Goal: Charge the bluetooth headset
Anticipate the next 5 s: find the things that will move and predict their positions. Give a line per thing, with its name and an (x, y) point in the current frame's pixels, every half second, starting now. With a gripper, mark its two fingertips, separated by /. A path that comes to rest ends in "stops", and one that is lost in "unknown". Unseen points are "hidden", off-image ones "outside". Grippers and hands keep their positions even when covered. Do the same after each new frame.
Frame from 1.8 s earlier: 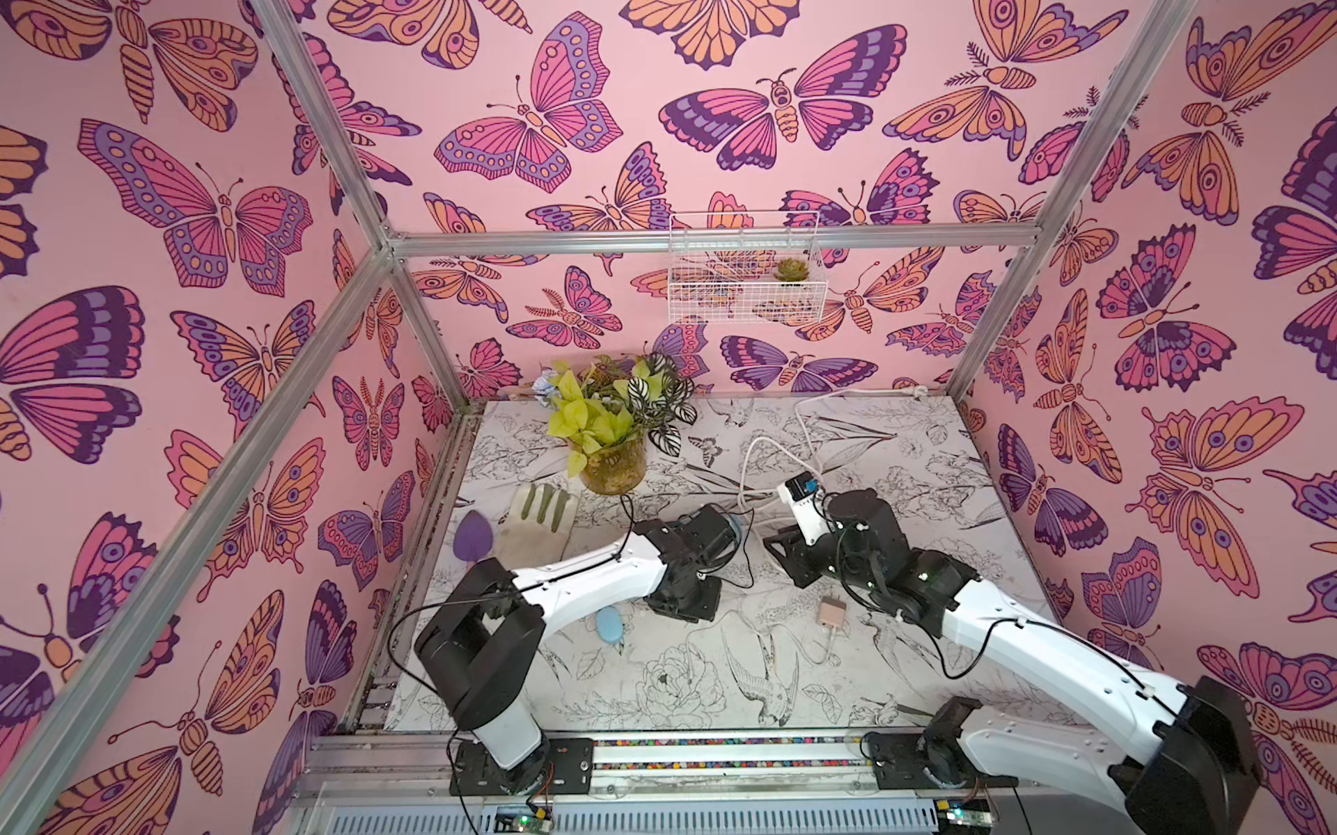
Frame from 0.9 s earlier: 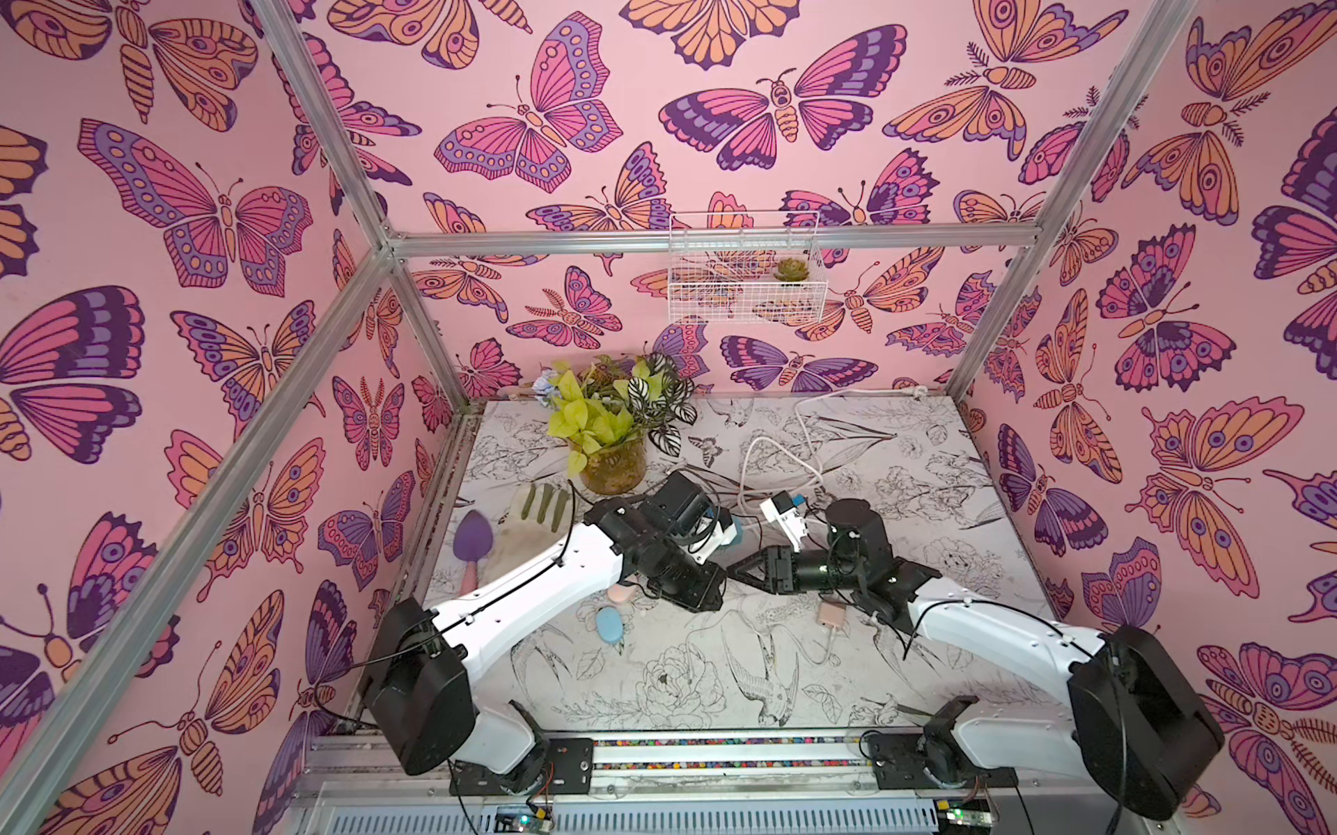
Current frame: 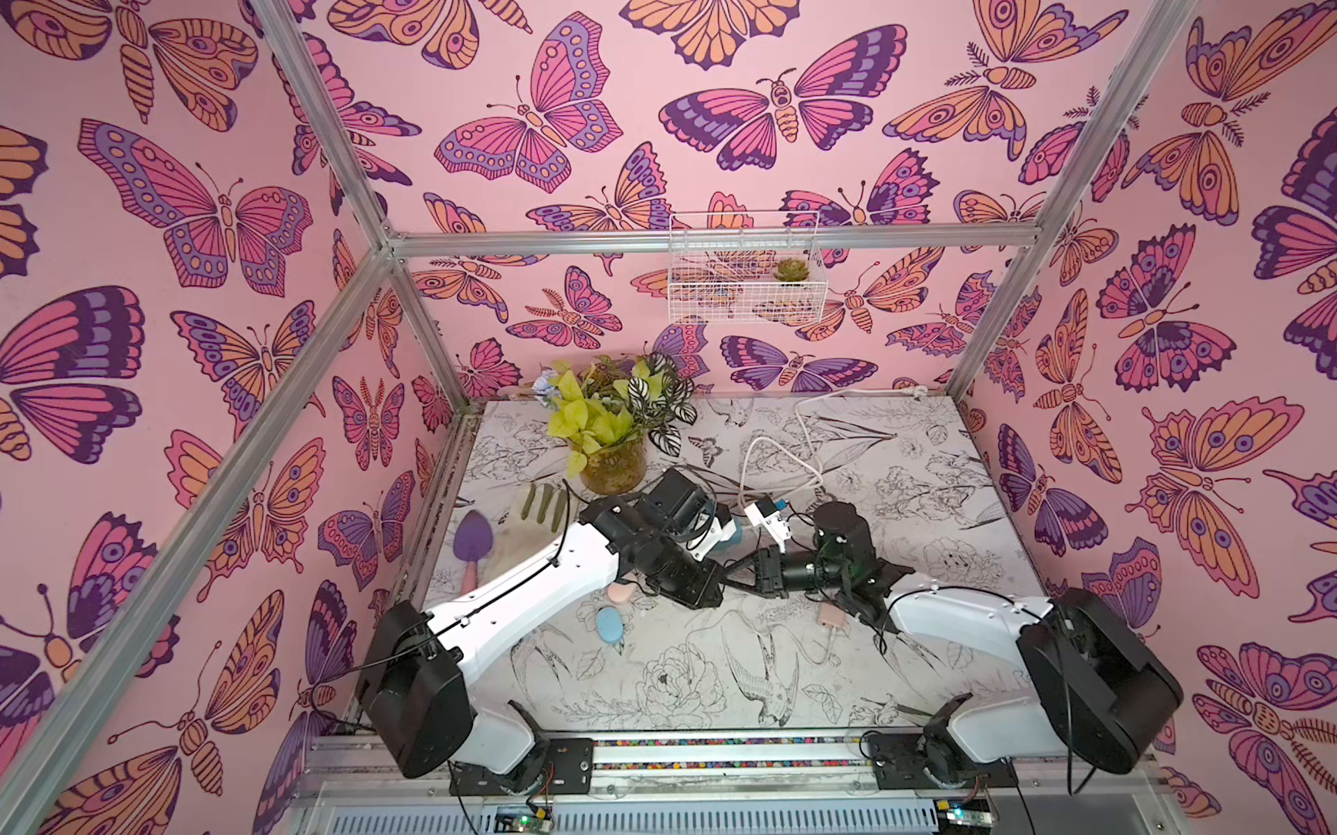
robot's left gripper: (719, 602)/(720, 602) (698, 586)/(721, 595) (698, 563)/(725, 574) (710, 559)/(723, 564) (715, 564)/(718, 566) (712, 568)/(714, 569) (720, 578)/(721, 579) (733, 586)/(735, 587) stops
robot's right gripper: (717, 578)/(718, 579) (719, 566)/(720, 567) (717, 548)/(717, 549) (717, 542)/(717, 543) (717, 541)/(718, 543) (727, 543)/(732, 553) (748, 542)/(753, 542) (731, 554)/(731, 551) (734, 569)/(732, 567) stops

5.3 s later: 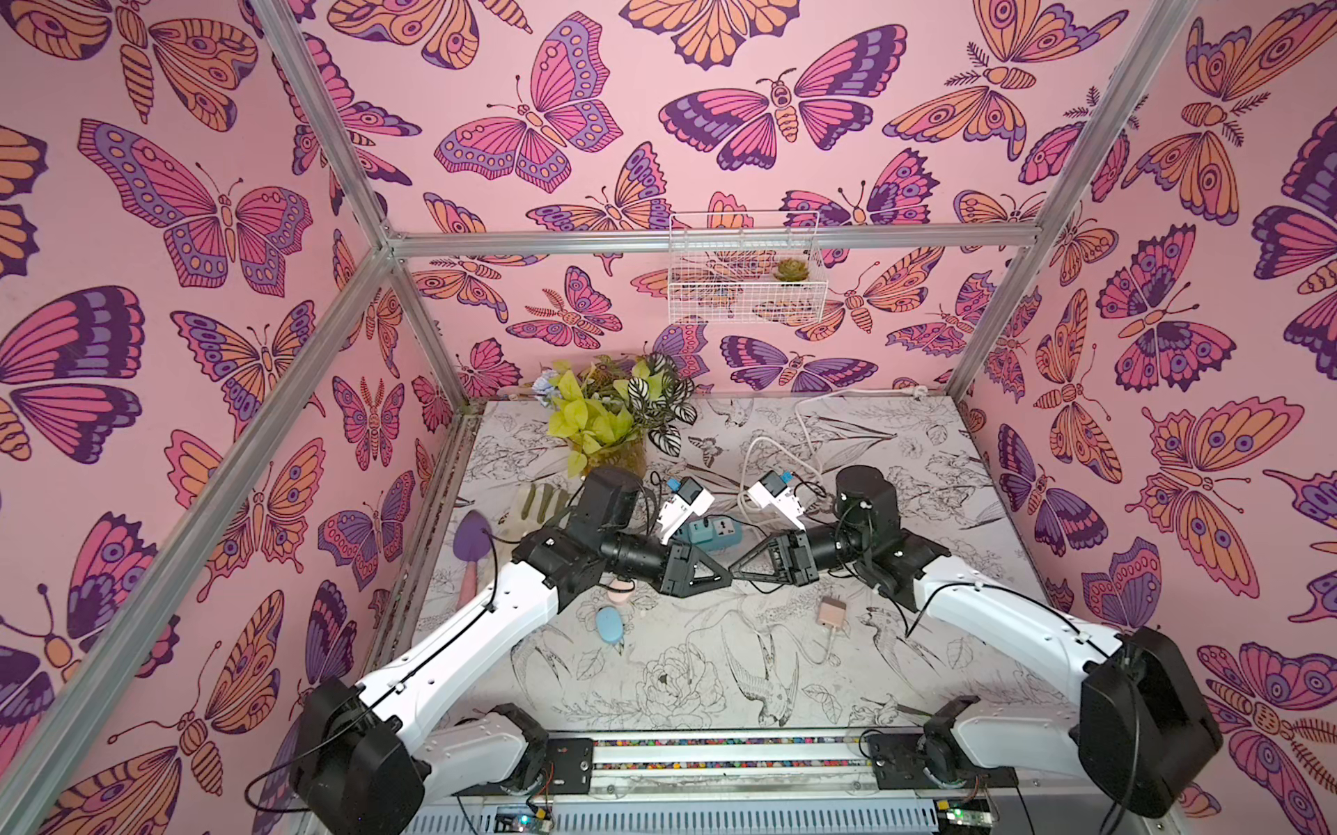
pink oval headset case: (618, 591) (618, 591) hidden hidden hidden (619, 590) (620, 587) (635, 569) (654, 546) (669, 527) (670, 524)
black charging cable: (748, 572) (748, 568) (746, 560) (746, 560) (746, 562) (746, 562) (746, 562) (739, 551) (730, 537) (723, 526) (723, 525)
robot's left gripper: (724, 577)/(732, 581) (704, 563)/(715, 569) (646, 571)/(675, 567) (605, 600)/(643, 578) (604, 598)/(641, 569) (608, 602)/(639, 576) (614, 594)/(637, 575) (629, 557)/(650, 533) (656, 535)/(667, 506) (670, 535)/(677, 505) (672, 528)/(678, 498)
robot's right gripper: (731, 574)/(731, 573) (729, 561)/(729, 560) (730, 544)/(730, 543) (726, 557)/(726, 557) (727, 560)/(727, 560) (728, 559)/(728, 558) (728, 559)/(729, 558) (719, 555)/(720, 555) (698, 546)/(699, 546) (697, 527)/(698, 526) (700, 527)/(702, 526)

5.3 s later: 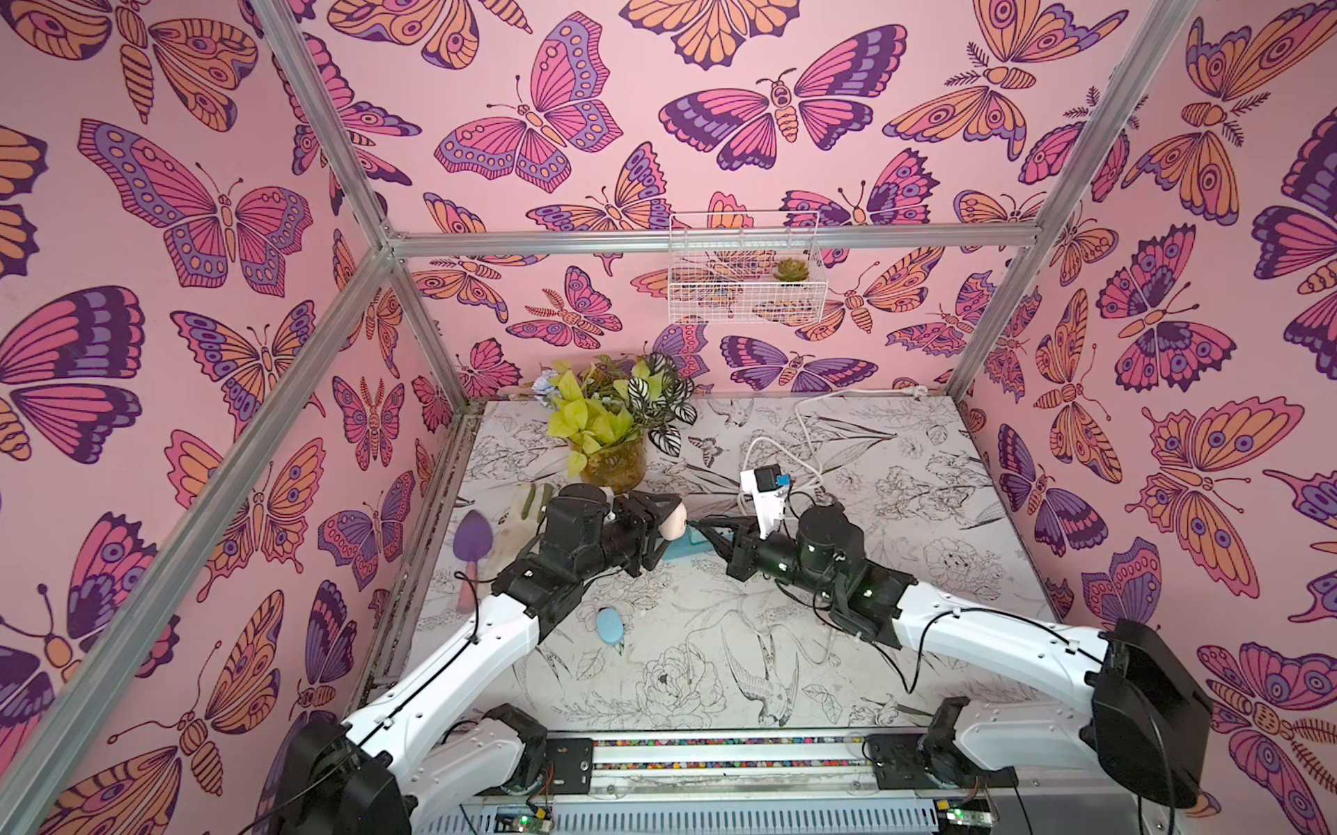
black charging cable: (723, 524) (723, 524) (723, 522) (723, 520) (723, 520) (723, 518) (723, 514) (723, 520) (705, 546) (688, 572) (683, 587)
robot's left gripper: (673, 530)/(679, 501) (675, 528)/(681, 499) (676, 525)/(681, 495) (678, 523)/(682, 494) (681, 523)/(685, 495) (682, 521)/(687, 493) (680, 515)/(686, 487) (678, 526)/(685, 497) (639, 540)/(649, 511) (602, 556)/(614, 526) (596, 575)/(610, 547)
robot's right gripper: (700, 524)/(701, 524) (699, 523)/(700, 522) (700, 521)/(701, 520) (702, 518)/(703, 517) (701, 518)/(702, 518) (699, 516)/(700, 516) (696, 510)/(697, 510) (694, 518)/(703, 515) (705, 538)/(723, 529) (691, 579)/(708, 566) (690, 577)/(708, 563)

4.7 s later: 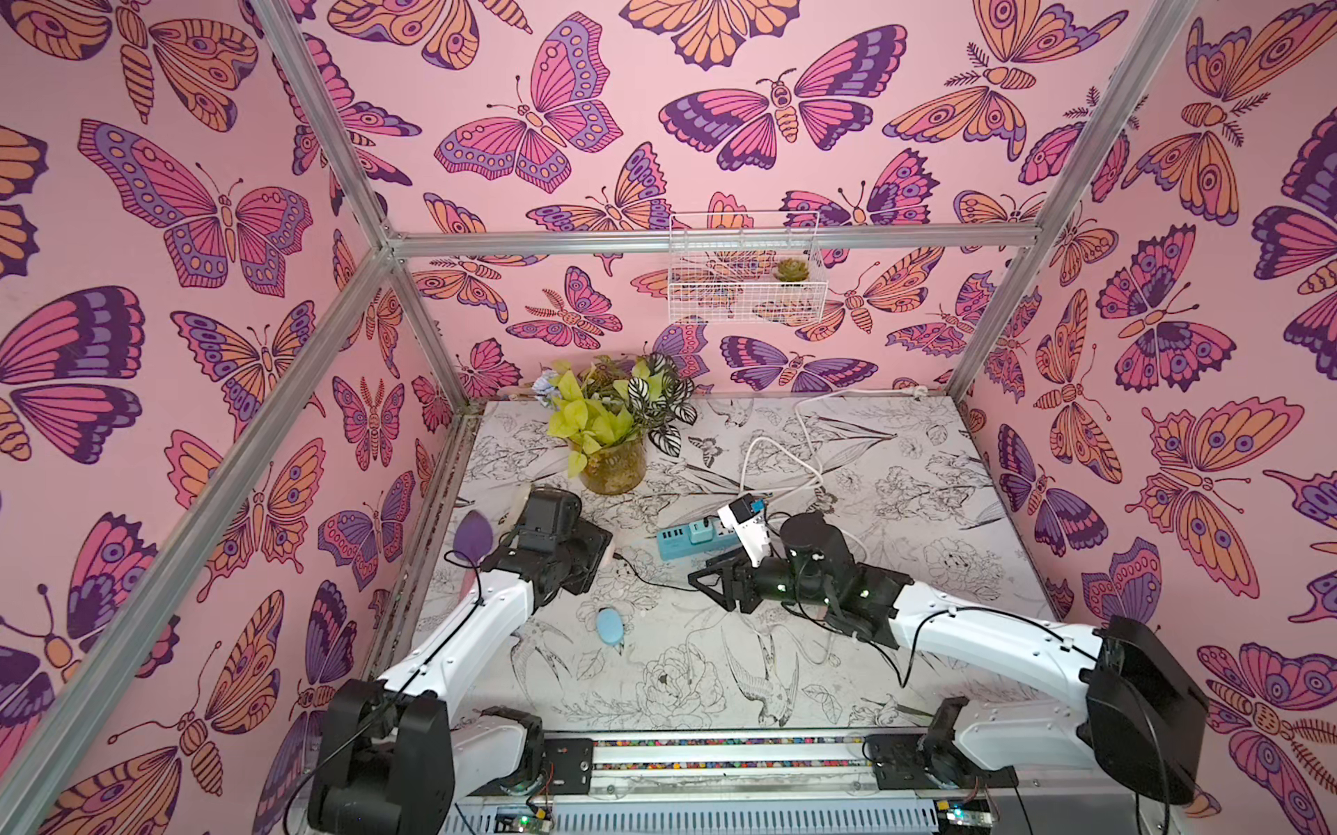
pink square charger: hidden (831, 612) (831, 612) (831, 612) (831, 612) (831, 612) (831, 612) (828, 611) (818, 600) (793, 576) (764, 552)
robot's left gripper: (595, 564)/(608, 536) (598, 578)/(612, 551) (598, 577)/(615, 549) (586, 586)/(614, 547) (608, 566)/(639, 537) (656, 572)/(696, 560) (664, 580)/(704, 574) (667, 580)/(708, 575) (675, 577)/(716, 573) (714, 558)/(745, 558) (732, 560)/(763, 563)
robot's right gripper: (690, 578)/(707, 565) (692, 573)/(710, 560) (697, 569)/(715, 557) (709, 565)/(729, 553) (772, 558)/(802, 560) (821, 580)/(857, 590) (819, 596)/(850, 606) (815, 599)/(841, 607) (810, 597)/(832, 605) (771, 551)/(792, 557) (740, 537)/(760, 542)

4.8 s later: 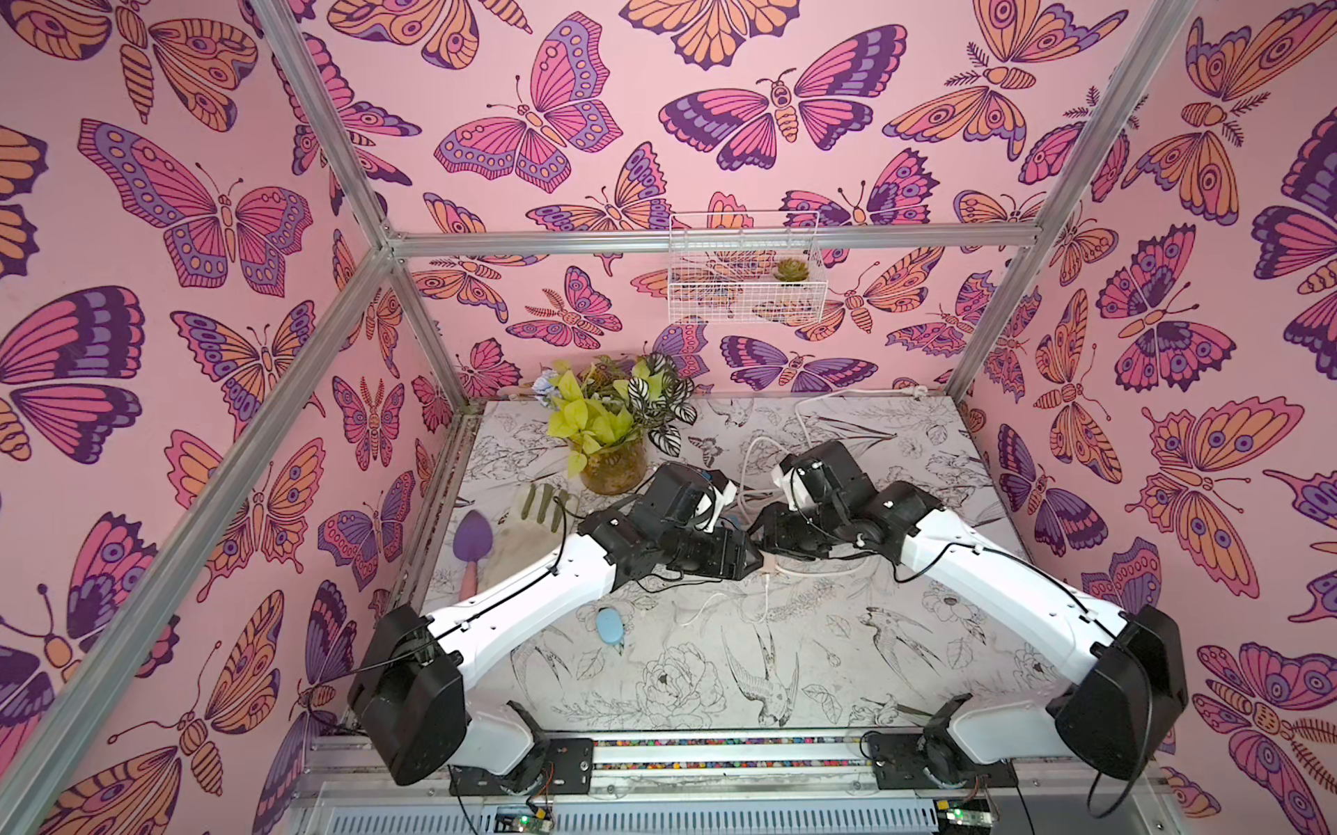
pink square charger: (771, 557) (754, 543) (750, 539) (748, 518) (748, 499) (748, 488) (748, 482) (745, 489) (737, 511) (735, 518) (737, 505)
robot's left gripper: (731, 560)/(763, 563) (739, 563)/(759, 565) (745, 564)/(756, 564) (745, 531)/(754, 528) (751, 516)/(757, 511) (756, 504)/(760, 500) (758, 500)/(761, 496) (734, 500)/(740, 490) stops
robot's right gripper: (745, 539)/(765, 544) (733, 534)/(753, 539) (731, 531)/(753, 536) (746, 531)/(765, 537) (758, 504)/(767, 514) (758, 482)/(759, 492) (758, 478)/(757, 483) (756, 481)/(757, 486) (743, 497)/(744, 500) (740, 499)/(741, 504) (736, 507)/(738, 511)

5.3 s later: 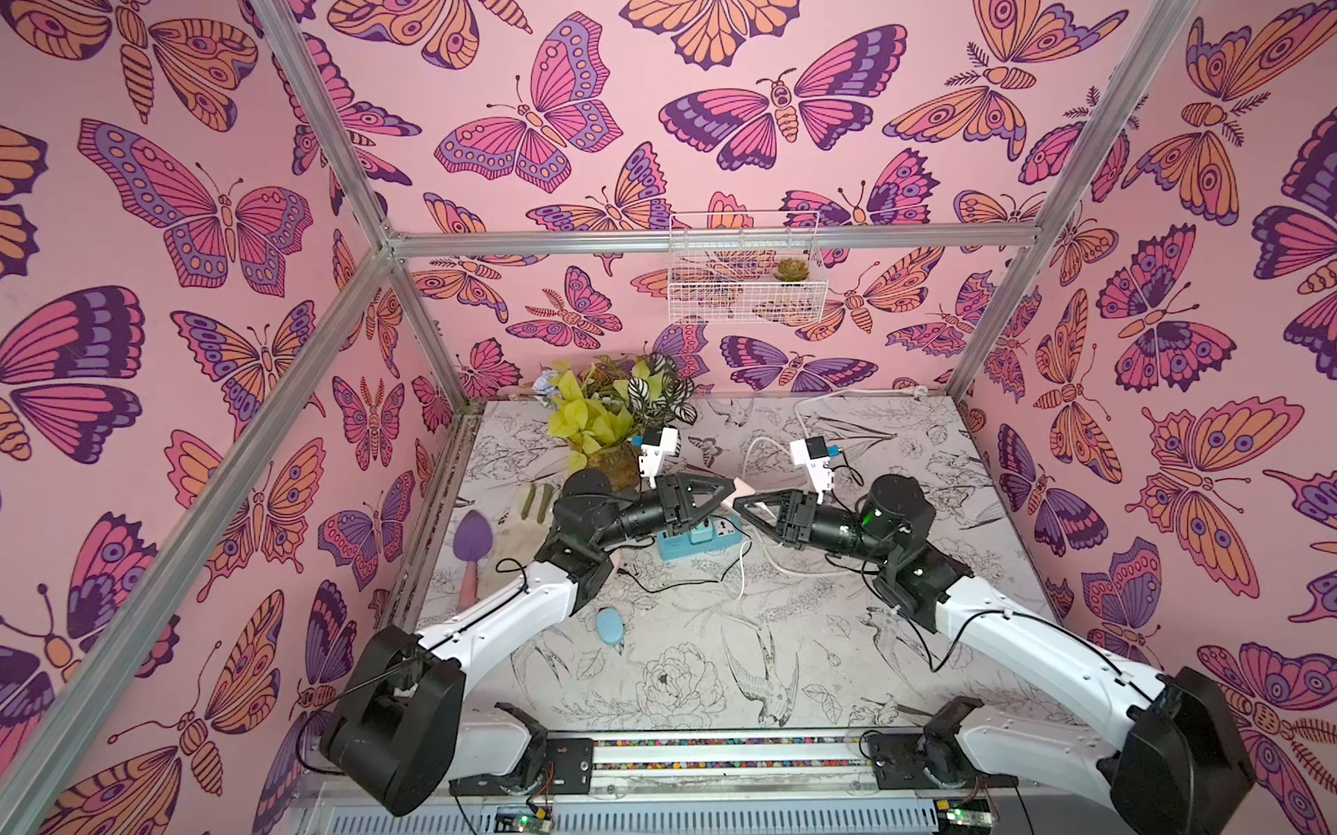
pink square charger: (739, 493) (748, 483) (756, 473) (763, 466) (765, 469) (767, 472) (769, 474) (762, 474) hidden hidden hidden
robot's left gripper: (733, 492)/(735, 487) (715, 524)/(728, 519) (734, 569)/(764, 584) (747, 559)/(760, 566) (726, 564)/(741, 572) (748, 559)/(774, 581) (764, 559)/(766, 560) (748, 588)/(749, 589) (741, 605)/(742, 605) (751, 598)/(751, 598) (736, 602)/(736, 602)
robot's right gripper: (736, 503)/(737, 506) (751, 487)/(753, 492) (757, 476)/(759, 482) (761, 472)/(763, 479) (767, 483)/(771, 490) (763, 482)/(766, 489) (767, 482)/(769, 489) (760, 481)/(769, 485) (763, 503)/(774, 496) (755, 508)/(760, 495) (744, 518)/(746, 505)

